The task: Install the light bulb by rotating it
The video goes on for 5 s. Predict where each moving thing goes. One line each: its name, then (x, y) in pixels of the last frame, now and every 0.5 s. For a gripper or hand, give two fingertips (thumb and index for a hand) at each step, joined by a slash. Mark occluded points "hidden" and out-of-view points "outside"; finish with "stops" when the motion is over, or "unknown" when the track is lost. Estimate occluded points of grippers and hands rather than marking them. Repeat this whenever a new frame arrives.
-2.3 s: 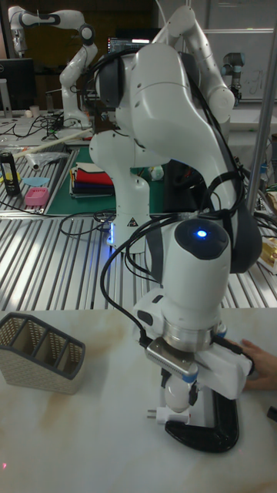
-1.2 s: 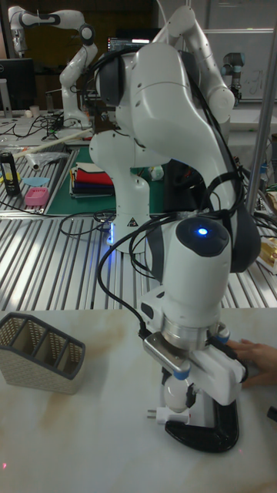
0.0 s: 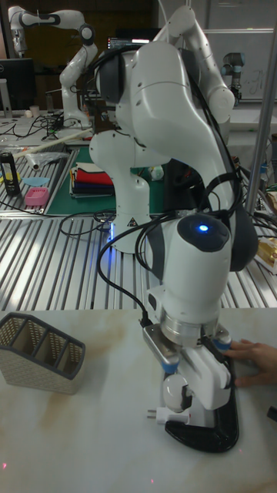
robot gripper: (167, 380)/(184, 409) (169, 379)/(182, 409) (170, 378)/(181, 409) (170, 378)/(180, 409) (171, 378)/(179, 410) (171, 377)/(177, 410) (173, 377)/(177, 413) (174, 376)/(177, 416) (175, 375)/(177, 419) (175, 374)/(179, 421) (173, 373)/(186, 420)

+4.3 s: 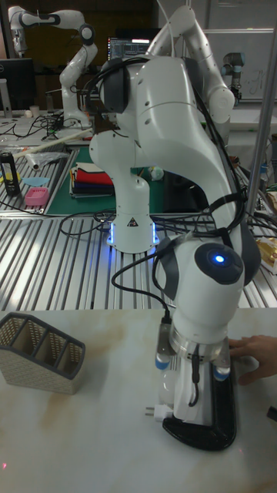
white light bulb: (171, 390) (175, 390) (178, 391) (181, 391) (181, 392) (182, 392) (182, 392) (182, 392) (178, 390) (179, 390) (178, 387)
white plug-in bulb socket: (169, 413) (170, 413) (172, 413) (173, 414) (175, 414) (175, 415) (175, 415) (175, 415) (171, 412) (171, 412) (170, 410)
black C-clamp: (202, 389) (203, 389) (203, 388) (204, 388) (205, 388) (206, 388) (206, 388) (206, 388) (203, 387) (203, 387) (202, 384)
robot gripper: (176, 374)/(177, 421) (174, 374)/(183, 420) (172, 373)/(190, 419) (171, 373)/(194, 418) (170, 375)/(197, 416) (169, 375)/(199, 415) (169, 375)/(200, 413) (169, 374)/(201, 412) (167, 375)/(201, 411) (164, 377)/(201, 408) (166, 356)/(206, 384)
human hand: (239, 382)/(224, 353) (237, 384)/(223, 353) (236, 386)/(222, 352) (236, 390)/(221, 352) (236, 396)/(219, 351) (236, 399)/(219, 351) (236, 399)/(219, 351) (235, 394)/(217, 350) (237, 392)/(219, 350) (233, 393)/(219, 350) (230, 387)/(217, 347)

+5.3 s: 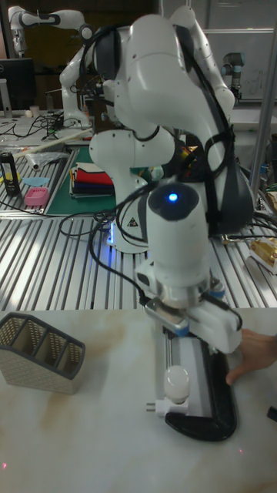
white light bulb: (177, 384) (151, 366) (145, 363) stops
white plug-in bulb socket: (170, 408) (147, 389) (142, 386) stops
black C-clamp: (201, 381) (178, 365) (174, 362) stops
robot gripper: (168, 341)/(210, 365) (161, 329)/(205, 348) (142, 321)/(188, 334) (123, 319)/(171, 329) (126, 331)/(173, 341) (122, 342)/(169, 349) (123, 348)/(171, 356) (121, 354)/(168, 361) (120, 358)/(168, 364) (119, 360)/(166, 366) (118, 363)/(165, 368)
human hand: (228, 382)/(215, 344) (206, 369)/(195, 332) (209, 362)/(191, 330) (220, 357)/(191, 333) (226, 372)/(194, 349) (230, 393)/(195, 372) (233, 399)/(196, 377) (233, 398)/(196, 377) (228, 397)/(191, 377) (229, 401)/(190, 377) (229, 401)/(190, 377)

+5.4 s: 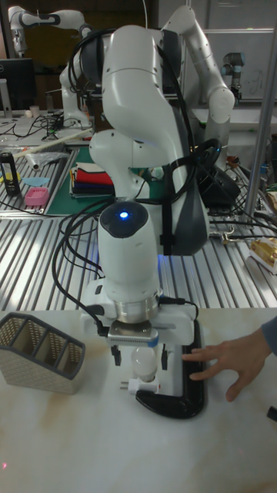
white light bulb: (144, 363) (144, 363) (144, 363) (142, 363) (142, 363) (149, 363) (156, 364) (160, 364) (164, 363) (164, 363) (161, 364)
white plug-in bulb socket: (142, 386) (142, 386) (142, 386) (142, 386) (142, 386) (147, 386) (152, 387) stops
black C-clamp: (174, 362) (174, 362) (174, 362) (174, 362) (174, 362) (177, 362) (180, 361) stops
robot gripper: (118, 366)/(164, 370) (118, 367)/(163, 369) (120, 369)/(164, 371) (129, 370)/(156, 371) (129, 370)/(156, 371) (135, 370)/(163, 372) (142, 370)/(170, 374) (146, 370)/(174, 375) (149, 369)/(177, 376) (148, 368)/(176, 378) (145, 369)/(171, 381)
human hand: (229, 400)/(190, 377) (229, 399)/(190, 377) (230, 399)/(190, 377) (230, 399)/(190, 377) (230, 399)/(190, 377) (233, 398)/(194, 376) (237, 397)/(197, 375) stops

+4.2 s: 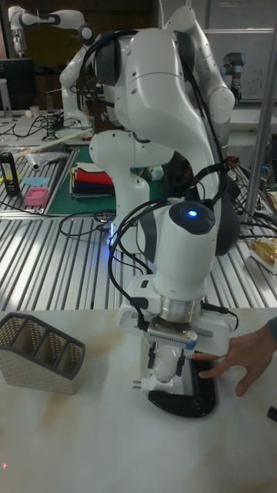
white light bulb: (166, 363) (163, 363) (160, 364) (158, 363) (157, 363) (157, 363) stops
robot gripper: (150, 368)/(178, 376) (147, 369)/(174, 379) (144, 369)/(170, 382) (142, 367)/(165, 383) (143, 364)/(162, 384) (145, 361)/(160, 384) (146, 360)/(158, 384) (144, 358)/(159, 387) (143, 356)/(160, 390) (141, 355)/(161, 393) (139, 353)/(162, 395)
human hand: (238, 395)/(199, 375) (238, 395)/(199, 375) (238, 395)/(198, 375) (237, 396)/(198, 375) (237, 396)/(197, 375) (237, 396)/(197, 375) (237, 396)/(197, 375) (220, 391)/(185, 370) (204, 385)/(173, 366) (187, 379)/(160, 361) (170, 374)/(148, 356)

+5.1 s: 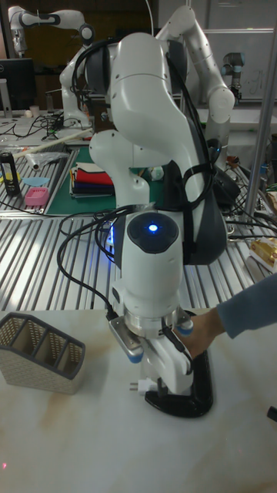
robot gripper: (138, 353)/(162, 396) (126, 348)/(155, 388) (114, 343)/(147, 381) (102, 336)/(141, 365) (98, 331)/(137, 353) (100, 328)/(134, 347) (103, 325)/(131, 340) (105, 322)/(127, 334) (107, 319)/(124, 327) (109, 316)/(121, 321) (111, 313)/(118, 314)

